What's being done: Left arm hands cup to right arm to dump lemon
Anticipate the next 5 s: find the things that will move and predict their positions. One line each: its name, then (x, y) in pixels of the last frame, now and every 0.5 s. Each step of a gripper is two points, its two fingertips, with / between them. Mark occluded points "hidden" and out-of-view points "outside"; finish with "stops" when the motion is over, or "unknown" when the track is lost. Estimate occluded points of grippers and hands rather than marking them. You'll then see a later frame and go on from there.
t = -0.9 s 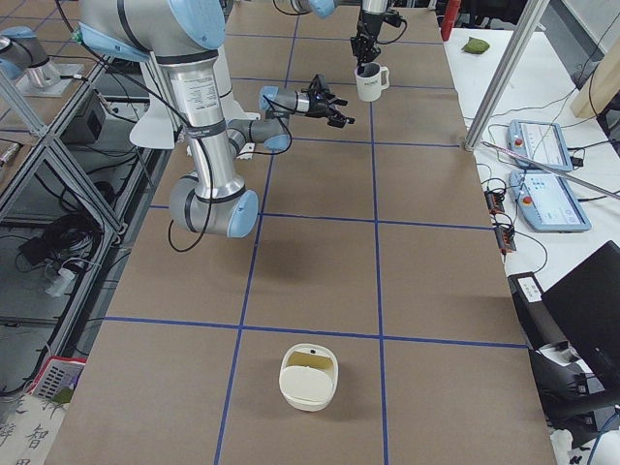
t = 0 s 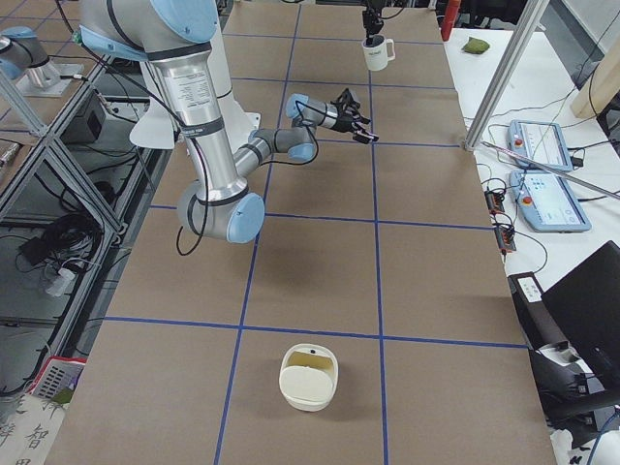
white mug: (377, 53) (362, 46) (351, 45) (345, 48) (344, 51) stops
robot's left gripper: (367, 48)/(368, 49) (356, 40)/(356, 40) (346, 39)/(346, 39) (343, 44)/(342, 45) (342, 48)/(342, 48) (341, 48)/(341, 49) (340, 48)/(340, 48) (340, 44)/(340, 47) (347, 24)/(347, 33) (352, 3)/(352, 11) outside
robot's right gripper: (370, 124)/(378, 140) (394, 144)/(403, 160) (404, 166)/(413, 184) (403, 178)/(410, 201) (397, 186)/(405, 210) (397, 186)/(405, 209) (396, 182)/(404, 206) (396, 182)/(404, 205) (395, 186)/(404, 210) (383, 214)/(396, 237) (362, 243)/(377, 269)

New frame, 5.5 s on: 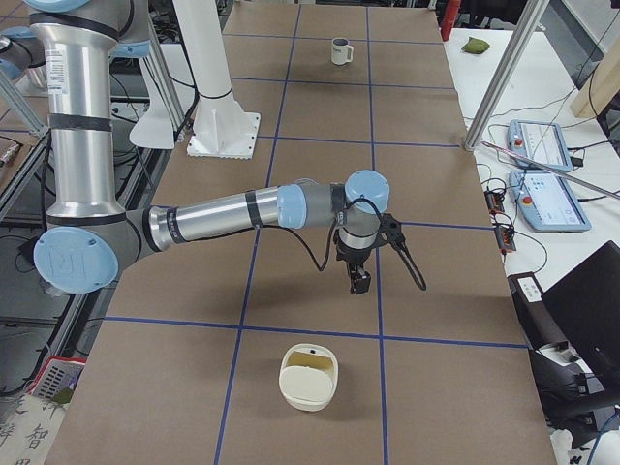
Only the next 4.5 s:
robot's right gripper: (341, 261)/(354, 291) (334, 269)/(344, 301) (331, 274)/(339, 307) (329, 278)/(336, 311) (330, 279)/(337, 313) (332, 278)/(339, 312) (332, 279)/(340, 311) (330, 281)/(338, 314) stops

